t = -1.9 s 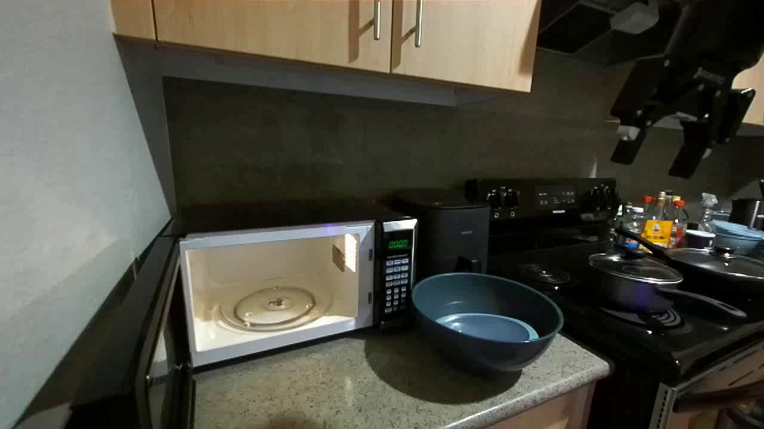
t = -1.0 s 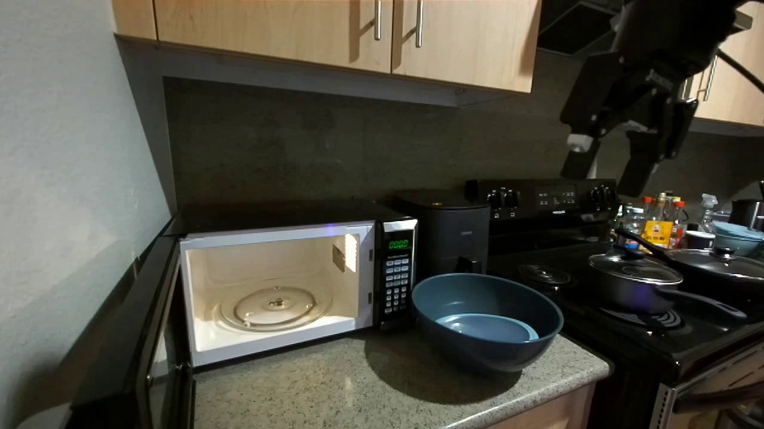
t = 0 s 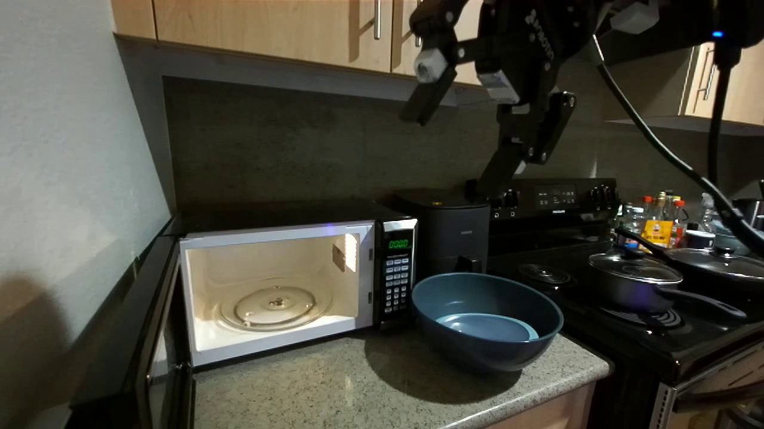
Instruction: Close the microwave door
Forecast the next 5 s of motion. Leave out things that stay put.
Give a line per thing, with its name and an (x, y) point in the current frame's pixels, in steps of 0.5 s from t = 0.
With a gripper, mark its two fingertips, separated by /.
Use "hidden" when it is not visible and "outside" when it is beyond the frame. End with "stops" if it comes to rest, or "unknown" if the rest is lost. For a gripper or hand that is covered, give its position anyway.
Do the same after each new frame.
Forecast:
microwave door: (143, 355) (143, 355) (143, 355) (143, 355) (143, 355) (143, 355) (143, 355) (143, 355) (145, 356) (167, 359) (204, 361)
black two-finger gripper: (412, 122)/(487, 197) (302, 197)/(409, 261) (261, 285)/(373, 319) (218, 303)/(338, 334) (131, 310)/(273, 351) (57, 332)/(216, 377) (28, 354)/(191, 395) (66, 344)/(207, 381) (115, 338)/(237, 370) (173, 312)/(275, 339) (247, 270)/(324, 296)

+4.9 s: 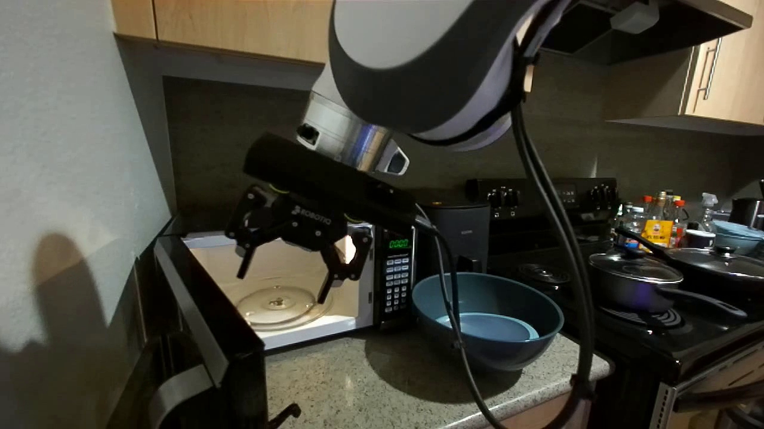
microwave door: (203, 361) (209, 361) (208, 361) (206, 361) (220, 358) (264, 331) (279, 306) stops
black two-finger gripper: (240, 278)/(320, 303) (266, 250)/(337, 277) (181, 277)/(286, 304) (88, 308)/(230, 335) (66, 316)/(214, 346) (231, 273)/(315, 302) (310, 267)/(371, 289) (318, 263)/(375, 287) (322, 241)/(372, 265) (328, 227)/(371, 252) (323, 228)/(361, 252)

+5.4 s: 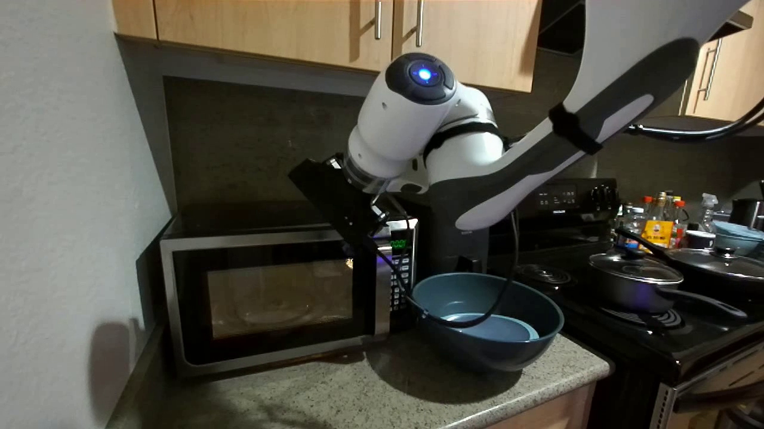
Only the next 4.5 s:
black two-finger gripper: (318, 231)/(353, 255) (317, 232)/(352, 256) (320, 233)/(356, 258) (353, 251)/(401, 276) (401, 307)/(466, 338) (389, 310)/(454, 335) (362, 300)/(417, 318) (345, 291)/(390, 311) (335, 291)/(374, 313) (332, 292)/(370, 315)

